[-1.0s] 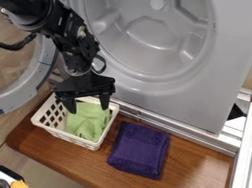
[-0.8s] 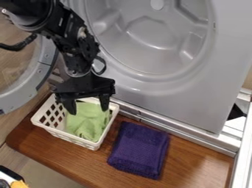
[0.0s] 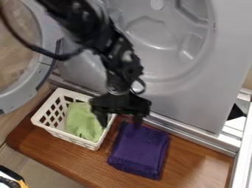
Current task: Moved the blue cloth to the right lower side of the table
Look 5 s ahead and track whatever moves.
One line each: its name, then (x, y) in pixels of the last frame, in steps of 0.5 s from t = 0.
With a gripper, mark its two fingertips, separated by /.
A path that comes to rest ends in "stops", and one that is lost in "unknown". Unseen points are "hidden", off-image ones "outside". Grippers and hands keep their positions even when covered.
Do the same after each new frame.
folded blue-purple cloth: (139, 150) (139, 150) (139, 150) (148, 152) (156, 154) (165, 156) (174, 160) (181, 164) (182, 168) (179, 176) (176, 182)
black robot gripper: (104, 128)/(137, 129) (119, 140)/(149, 144) (129, 148)/(156, 153) (137, 149)/(164, 155) (146, 149)/(173, 158) (155, 150)/(181, 160) (165, 155)/(191, 167) (172, 159)/(198, 173) (173, 164)/(198, 179) (170, 172)/(196, 187) (167, 173)/(196, 187)

